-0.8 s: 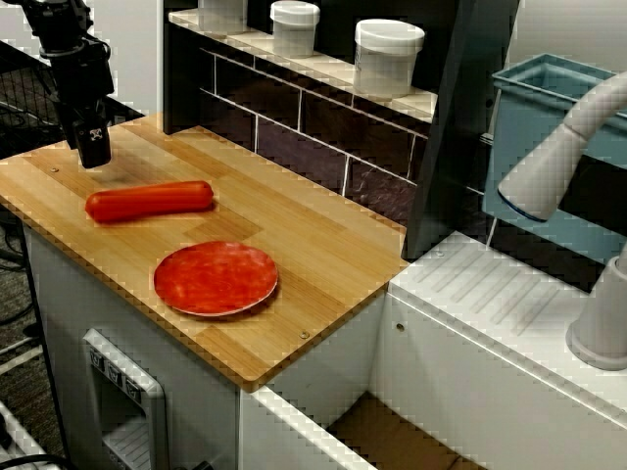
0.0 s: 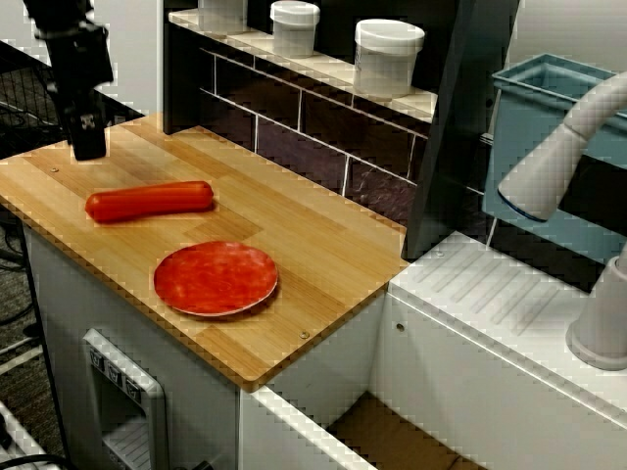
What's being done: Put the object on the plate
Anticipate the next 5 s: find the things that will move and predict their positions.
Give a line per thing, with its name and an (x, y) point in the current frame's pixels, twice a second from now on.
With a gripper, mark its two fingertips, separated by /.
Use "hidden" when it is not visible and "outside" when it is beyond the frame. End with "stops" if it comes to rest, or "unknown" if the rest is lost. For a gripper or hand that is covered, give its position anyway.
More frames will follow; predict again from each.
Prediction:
red toy sausage: (150, 201) (150, 201) (150, 201) (150, 201) (150, 201) (150, 201) (149, 200) (140, 180) (162, 189) (183, 199) (191, 218)
black robot gripper: (91, 158)/(76, 140) (103, 170)/(87, 147) (131, 171)/(116, 148) (138, 186)/(121, 161) (144, 201)/(127, 175) (150, 216)/(132, 189) (151, 219)/(139, 199) (142, 199)/(130, 179) (162, 212)/(149, 189) (181, 225)/(168, 199) (183, 241)/(170, 215)

